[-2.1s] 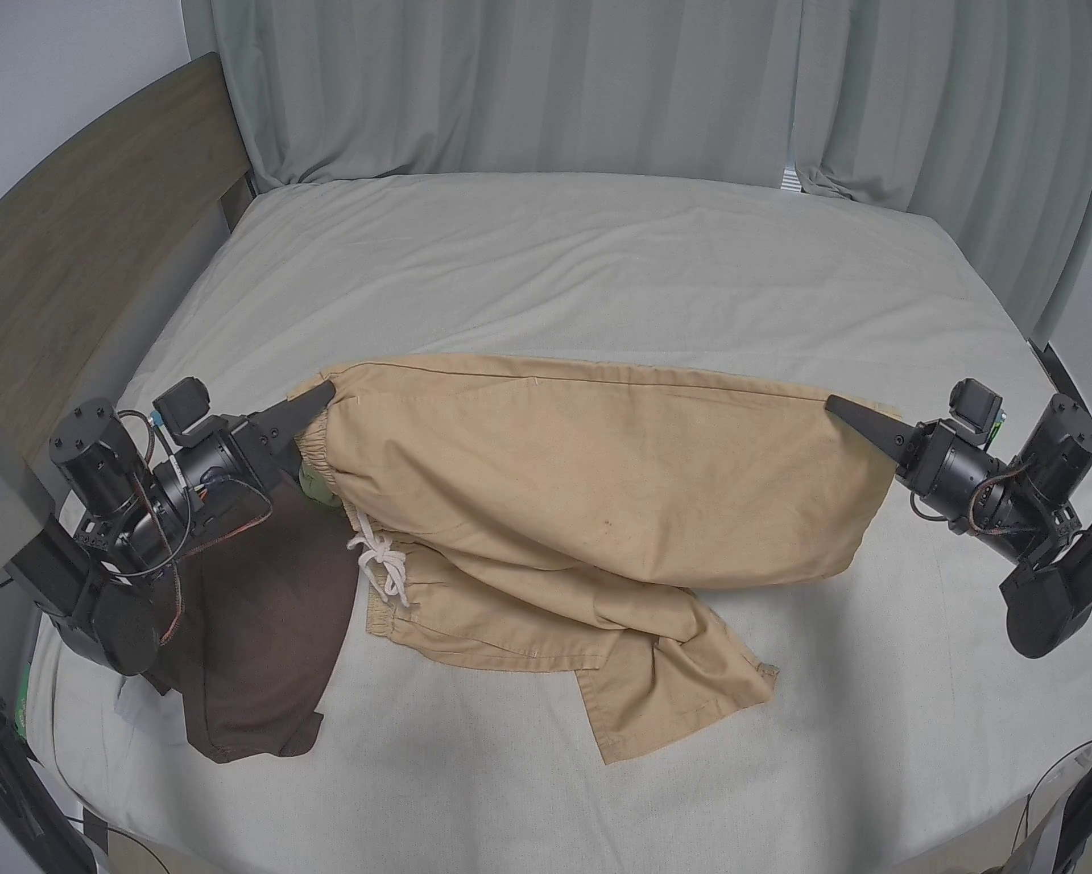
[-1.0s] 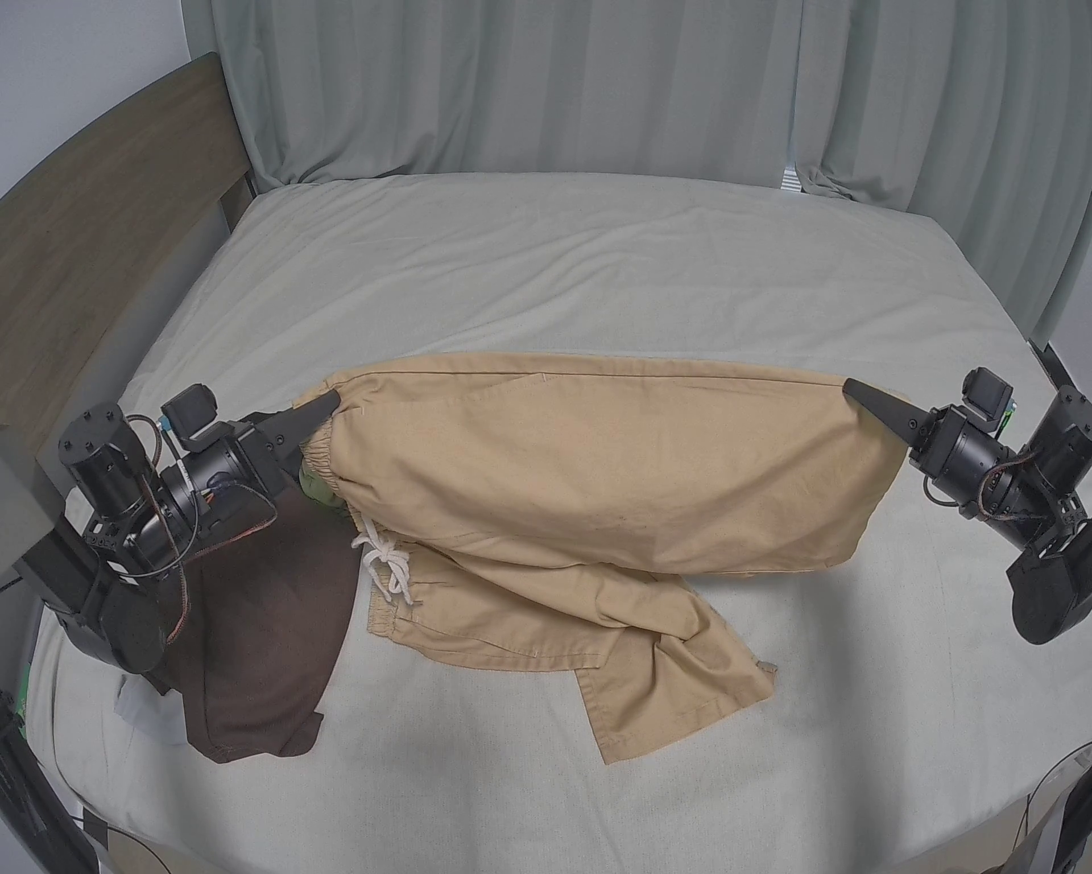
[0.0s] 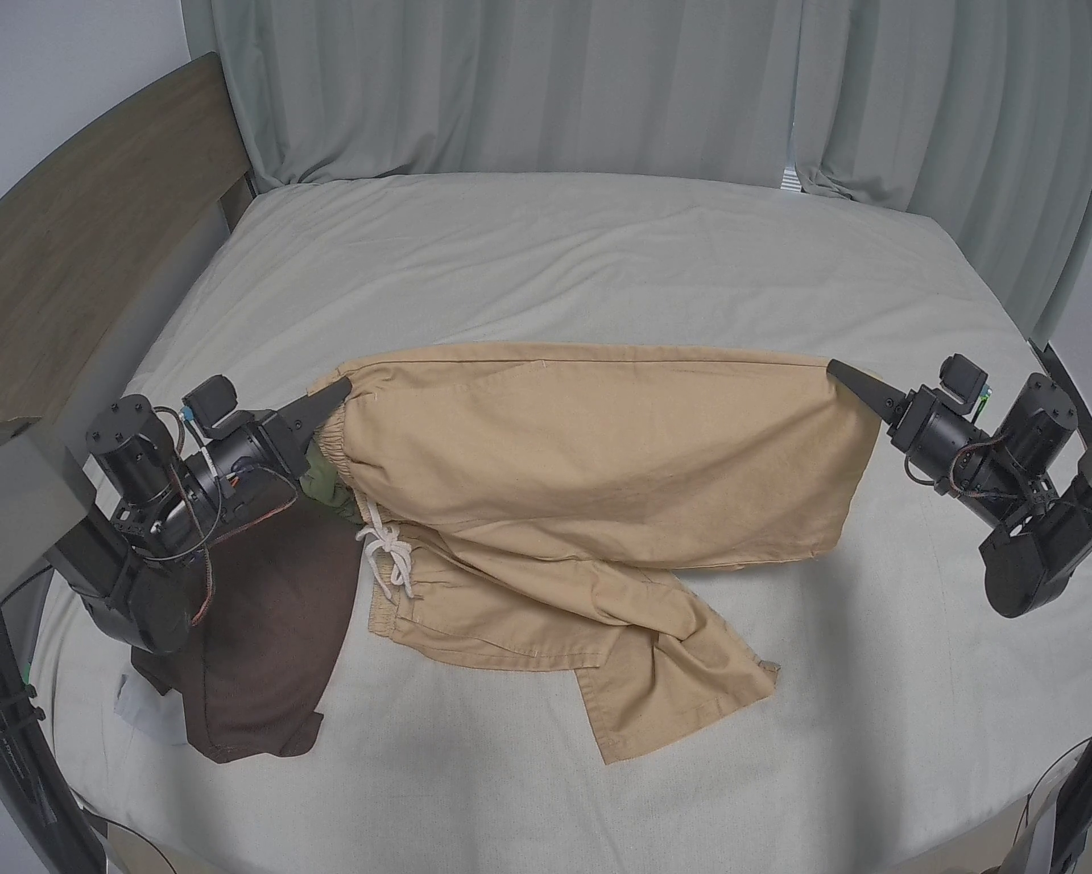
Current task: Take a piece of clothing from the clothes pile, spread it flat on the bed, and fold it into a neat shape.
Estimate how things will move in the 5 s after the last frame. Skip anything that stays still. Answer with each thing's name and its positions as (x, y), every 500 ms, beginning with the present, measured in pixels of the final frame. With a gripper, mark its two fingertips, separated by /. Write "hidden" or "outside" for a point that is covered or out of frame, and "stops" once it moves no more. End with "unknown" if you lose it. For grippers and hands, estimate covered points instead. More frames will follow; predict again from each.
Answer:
tan drawstring shorts: (589, 505) (584, 512) (582, 512) (580, 514) (579, 518) (579, 528) (582, 548) stops
robot's left gripper: (339, 382)/(342, 382) (356, 386)/(359, 386) (368, 375)/(371, 375) (377, 373)/(379, 372) (384, 375)/(386, 374) (378, 388)/(406, 371) (374, 404)/(404, 376) (339, 423)/(372, 400) (322, 465)/(361, 473) (330, 509)/(371, 521) (334, 520)/(375, 533)
robot's right gripper: (836, 361)/(837, 362) (815, 367)/(815, 367) (796, 372)/(797, 373) (780, 377)/(780, 377) (773, 385)/(774, 386) (768, 377)/(778, 383) (774, 390)/(792, 406) (839, 382)/(852, 398) (834, 466)/(854, 462) (790, 566)/(820, 551) (772, 624)/(807, 617)

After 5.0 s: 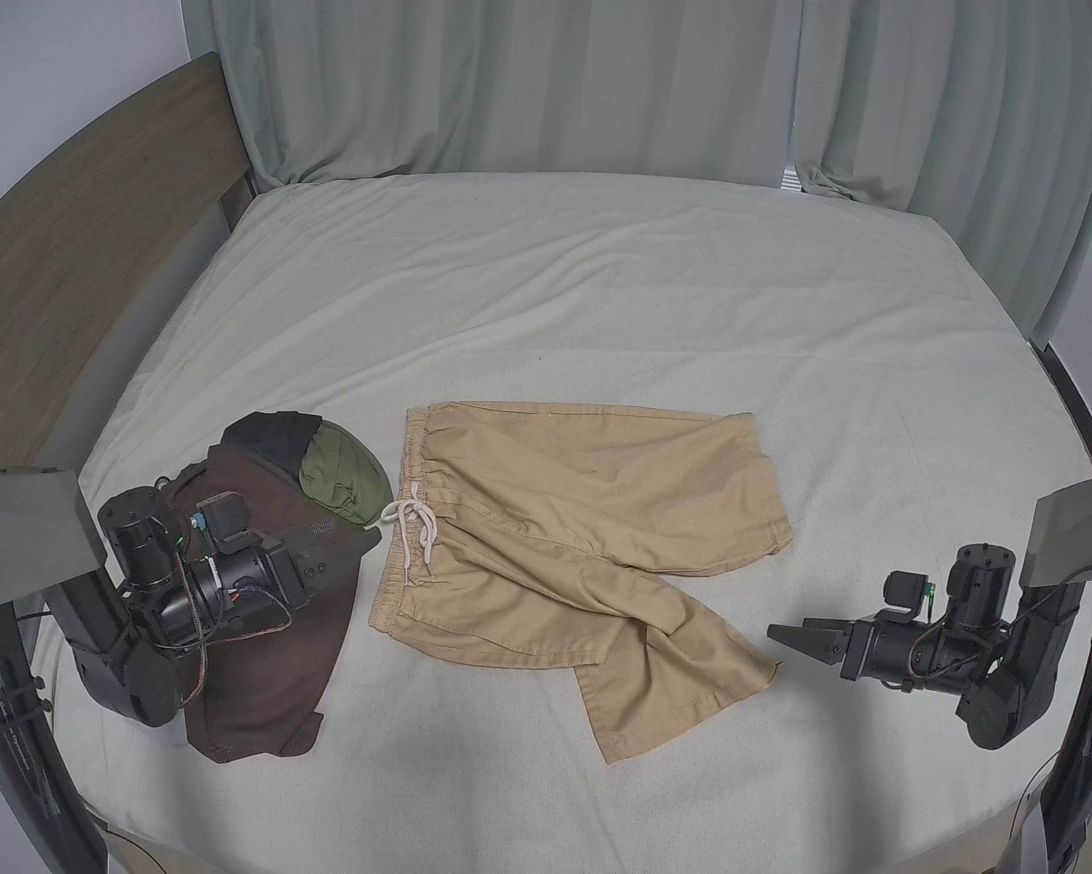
robot's left gripper: (334, 520)/(375, 533) (335, 522)/(376, 536) (337, 527)/(379, 541) (338, 529)/(380, 543) (340, 530)/(382, 545) (340, 532)/(383, 547) (341, 532)/(383, 547) (342, 536)/(384, 550) (343, 540)/(386, 554) (350, 569)/(393, 585) (361, 602)/(406, 615)
robot's right gripper: (772, 624)/(807, 617) (762, 638)/(796, 648) (749, 647)/(785, 660) (758, 652)/(760, 652) (787, 586)/(789, 587) (789, 548)/(791, 549) (783, 521)/(785, 522) (777, 516)/(785, 520) (774, 501)/(812, 521) (757, 592)/(800, 588) (757, 588)/(799, 583)

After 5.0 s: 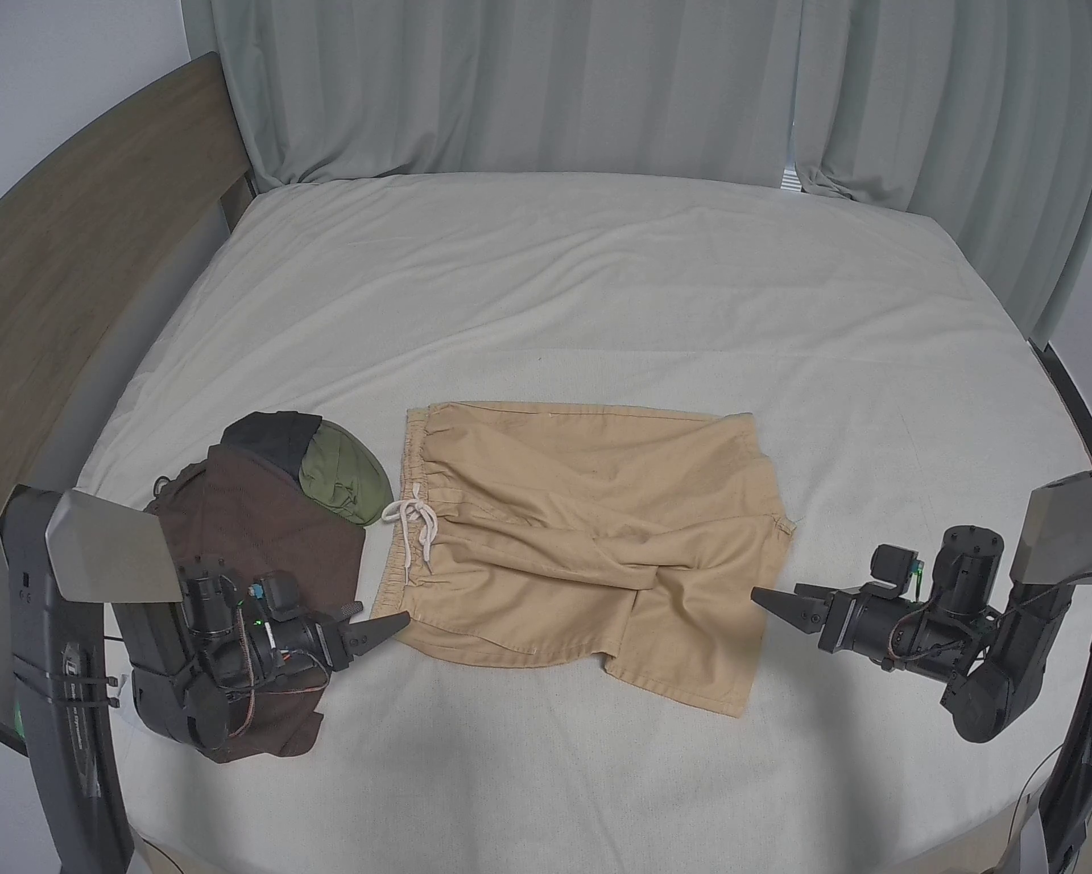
tan drawstring shorts: (587, 539) (587, 539) (587, 539) (587, 539) (587, 539) (587, 539) (587, 539) (587, 540) (587, 541) (587, 551) (589, 584)
robot's left gripper: (361, 602)/(406, 615) (368, 616)/(411, 620) (380, 612)/(402, 610) (390, 613)/(394, 612) (390, 611)/(394, 610) (390, 611)/(394, 610) (390, 610)/(394, 610) (389, 610)/(393, 610) (388, 610)/(392, 610) (376, 621)/(379, 621) (361, 665)/(364, 665)
robot's right gripper: (757, 588)/(799, 583) (758, 584)/(800, 581) (756, 585)/(799, 582) (748, 636)/(790, 624) (735, 686)/(778, 673) (721, 694)/(764, 684) (700, 710)/(742, 698) (709, 708)/(735, 701) (730, 700)/(732, 699) (772, 698)/(775, 697) (795, 729)/(797, 728)

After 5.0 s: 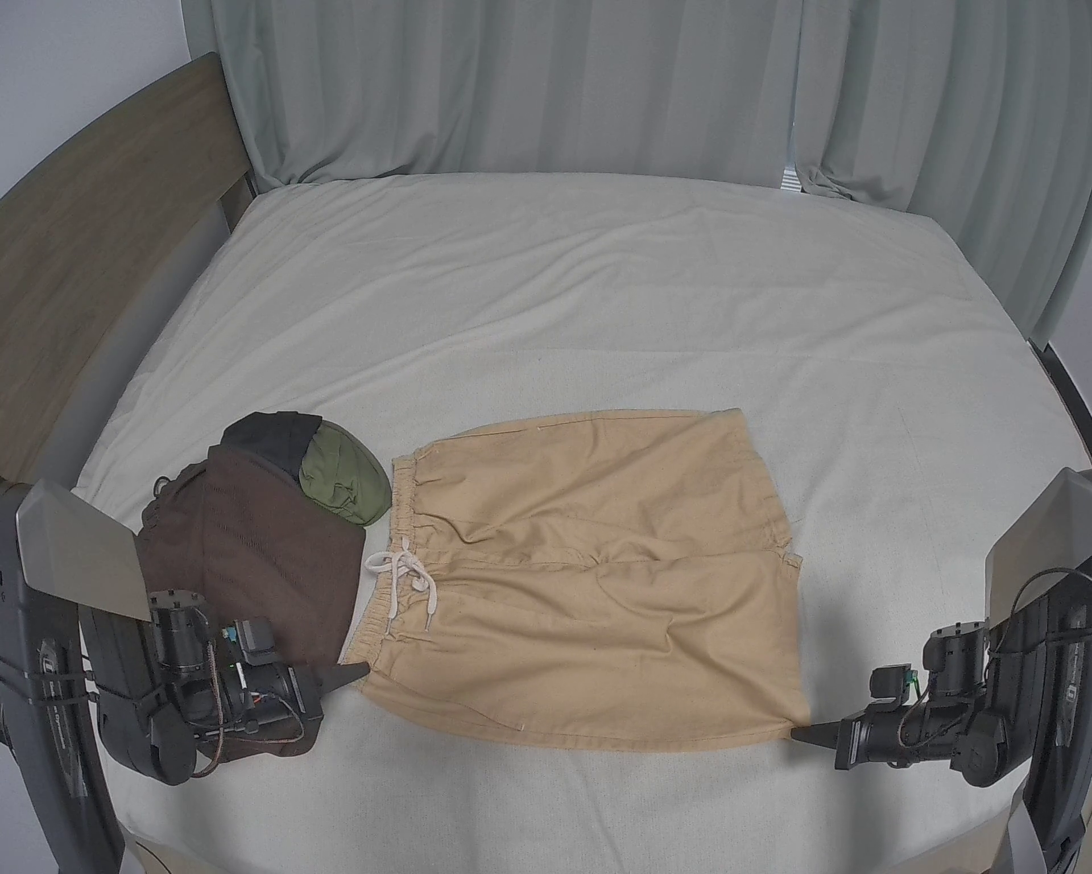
tan drawstring shorts: (589, 584) (591, 589) (592, 592) (592, 592) (592, 592) (592, 592) (589, 599) (589, 616) (588, 615) (587, 611) (588, 601)
robot's left gripper: (361, 665)/(364, 665) (358, 679)/(369, 680) (349, 686)/(390, 693) (368, 687)/(385, 690) (374, 691)/(377, 692) (373, 691)/(377, 692) (359, 706)/(361, 706) (355, 744)/(358, 745) (356, 759)/(359, 760) (360, 733)/(363, 735) (363, 685)/(366, 686)
robot's right gripper: (795, 729)/(797, 728) (799, 733)/(802, 732) (776, 739)/(819, 724) (776, 736)/(818, 720) (769, 738)/(810, 721) (787, 735)/(789, 735) (793, 745)/(796, 744) (806, 761)/(808, 759) (809, 746)/(811, 745) (808, 708)/(810, 707) (810, 685)/(812, 684)

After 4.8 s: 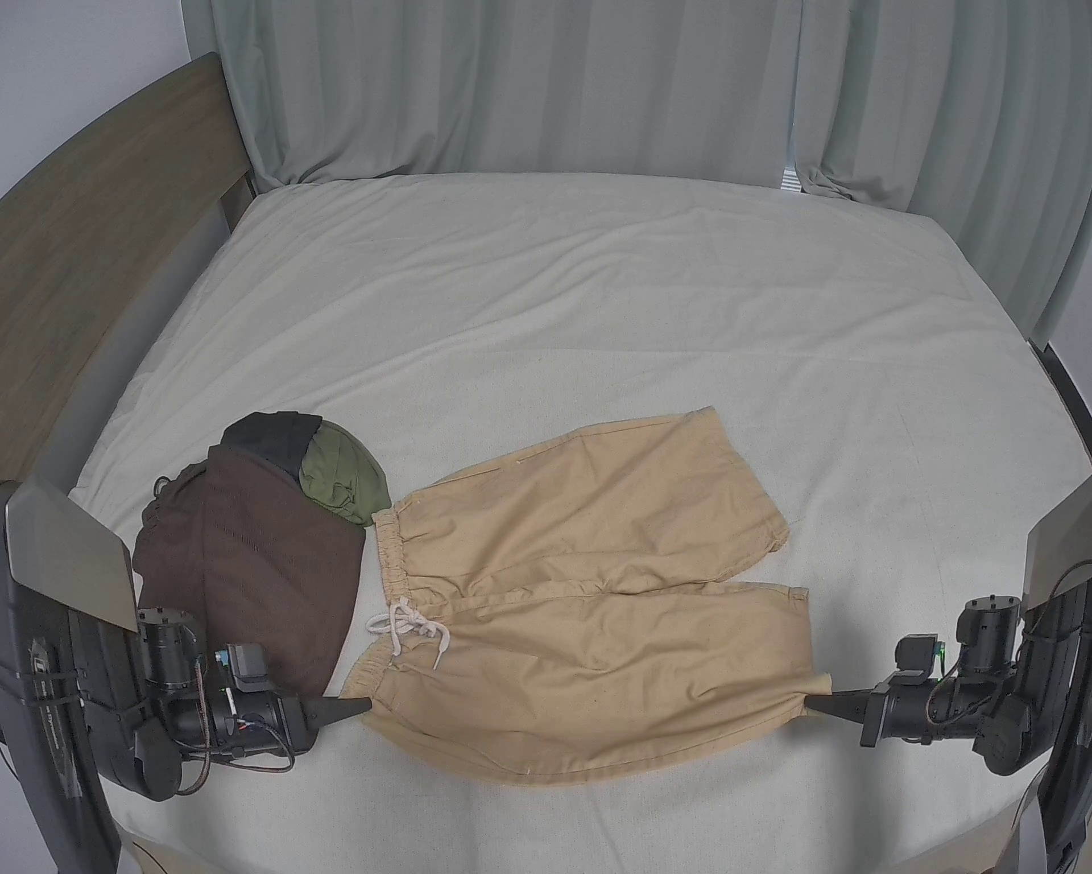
tan drawstring shorts: (587, 606) (590, 594) (590, 584) (594, 564) (598, 545) (596, 532) (595, 524) (597, 518) (596, 512) stops
robot's left gripper: (364, 703)/(367, 704) (364, 655)/(366, 655) (370, 627)/(372, 627) (374, 609)/(376, 608) (378, 590)/(381, 589) (372, 564)/(375, 562) (364, 540)/(367, 537) (360, 526)/(363, 523) (355, 514)/(358, 511) (363, 514)/(366, 510) (368, 516)/(371, 513)
robot's right gripper: (809, 698)/(811, 697) (811, 673)/(813, 672) (805, 648)/(807, 647) (808, 577)/(810, 577) (810, 514)/(811, 514) (807, 477)/(808, 478) (798, 441)/(799, 442) (791, 414)/(792, 415) (780, 389)/(781, 390) (766, 390)/(767, 392) (750, 400)/(752, 401)

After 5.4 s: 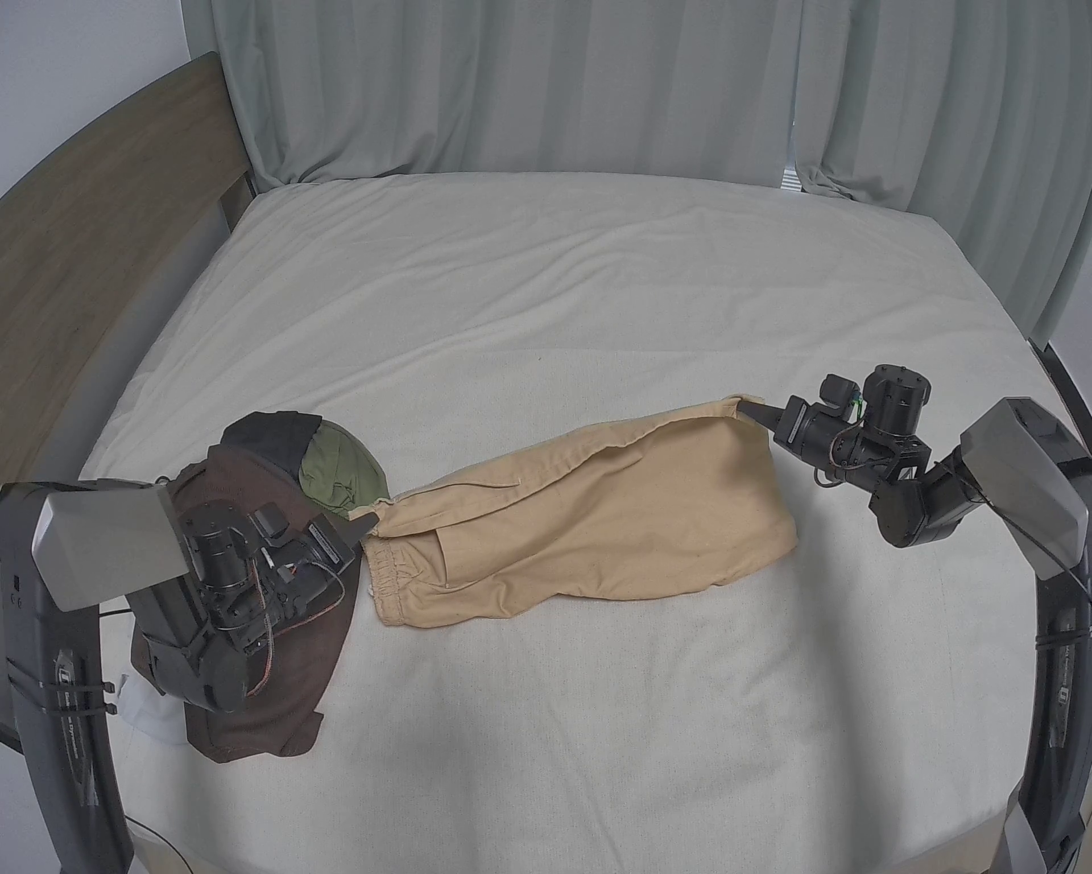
robot's left gripper: (371, 520)/(374, 517) (346, 523)/(380, 485) (344, 514)/(382, 478) (338, 510)/(390, 494) (330, 513)/(390, 513) stops
robot's right gripper: (742, 403)/(744, 404) (720, 397)/(753, 419) (710, 433)/(745, 458) (702, 484)/(736, 508) (678, 536)/(716, 552) (658, 570)/(698, 585) (656, 577)/(695, 593) (650, 561)/(690, 581) (641, 545)/(679, 566) (659, 566)/(661, 567) (666, 577)/(668, 579)

